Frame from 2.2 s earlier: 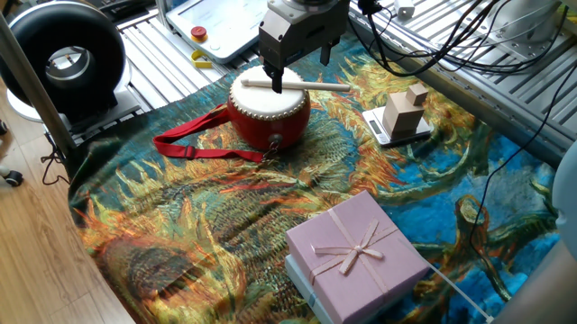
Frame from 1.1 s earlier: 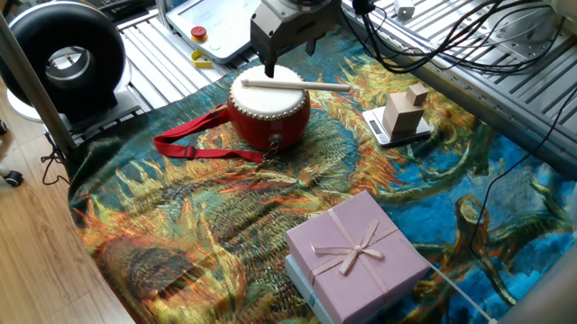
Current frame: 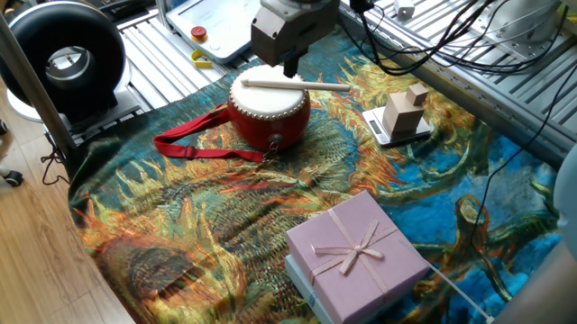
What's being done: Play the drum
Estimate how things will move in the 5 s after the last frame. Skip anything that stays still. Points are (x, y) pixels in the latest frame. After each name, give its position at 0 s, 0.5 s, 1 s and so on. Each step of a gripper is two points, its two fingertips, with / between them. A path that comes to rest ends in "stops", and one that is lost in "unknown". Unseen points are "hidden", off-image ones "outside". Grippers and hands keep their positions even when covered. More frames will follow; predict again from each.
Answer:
gripper: (290, 71)/(292, 69) (299, 63)/(301, 61) (294, 49)/(295, 46) (293, 51)/(294, 48) (300, 48)/(301, 46) (299, 48)/(301, 46) (304, 48)/(305, 45) (302, 50)/(303, 47) (304, 50)/(305, 47) (303, 52)/(304, 49) (306, 47)/(308, 44)

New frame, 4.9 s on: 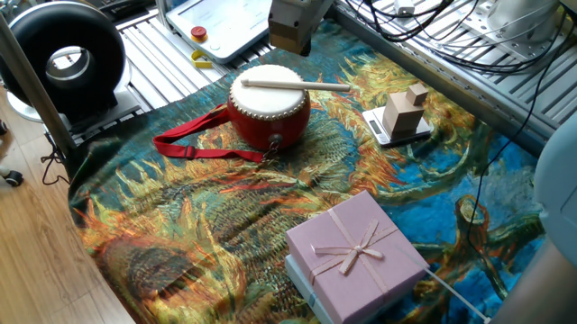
gripper: (306, 48)/(308, 46) (305, 46)/(307, 44) (304, 52)/(305, 50) (312, 40)/(313, 38) (323, 33)/(324, 31) (328, 35)/(330, 28) (325, 44)/(328, 32) (322, 57)/(325, 44) (323, 67)/(325, 53) (325, 78)/(327, 63) (328, 85)/(330, 71)

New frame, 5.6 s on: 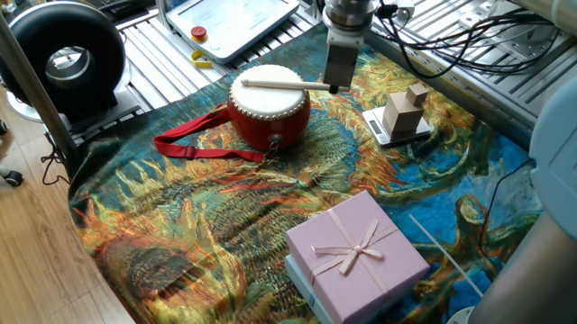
gripper: (331, 88)/(333, 73) (340, 93)/(341, 79) (348, 100)/(349, 78) (338, 93)/(339, 70) (330, 91)/(331, 69) (331, 92)/(333, 69) (330, 95)/(332, 72) (327, 100)/(329, 78) (328, 99)/(329, 84) (327, 100)/(328, 85) (321, 96)/(323, 89)

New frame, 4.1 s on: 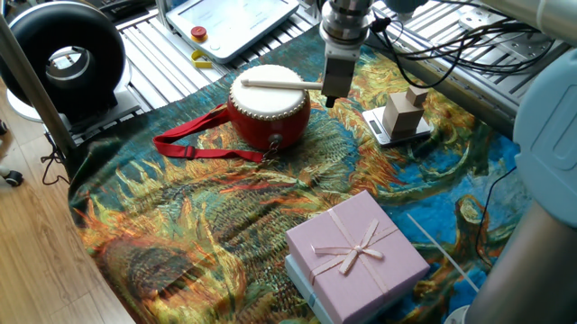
wooden drumstick: (296, 86) (296, 86) (296, 86) (295, 85) (293, 82) (300, 82) (306, 76) (312, 68) (314, 63) (311, 67) (305, 76)
gripper: (328, 99)/(329, 85) (326, 100)/(328, 85) (319, 96)/(321, 89) (315, 93)/(316, 91) (312, 91)/(313, 89) (319, 91)/(320, 89) (328, 84)/(328, 82) (333, 76)/(334, 74) (335, 73)/(336, 71) (328, 79)/(329, 77) (319, 95)/(320, 93)

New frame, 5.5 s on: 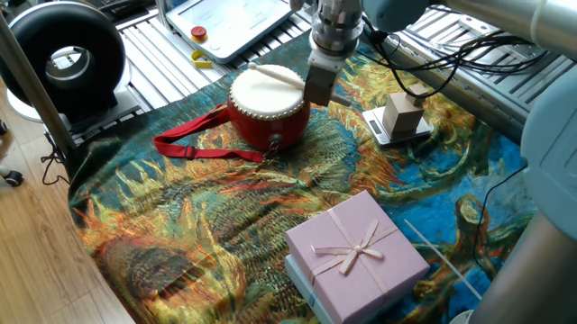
wooden drumstick: (300, 85) (304, 78) (311, 66) (307, 68) (302, 73) (295, 79) (292, 82) stops
gripper: (319, 99)/(320, 96) (326, 90)/(327, 88) (332, 78)/(334, 76) (330, 79)/(331, 76) (322, 86)/(323, 83) (316, 91)/(317, 89) (313, 94)/(314, 92) (312, 96)/(313, 94) (311, 98)/(314, 91) (312, 99)/(315, 91) (310, 104)/(318, 85)

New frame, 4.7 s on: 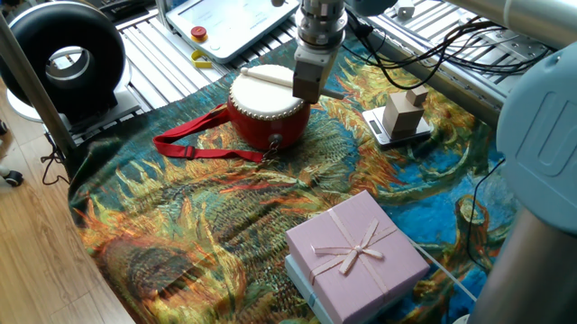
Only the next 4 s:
gripper: (311, 101)/(317, 88) (310, 105)/(318, 83) (313, 102)/(321, 80) (320, 97)/(328, 75) (325, 89)/(334, 75) (330, 88)/(333, 86) (325, 95)/(328, 94) (334, 99)/(337, 98) (337, 101)/(340, 99)

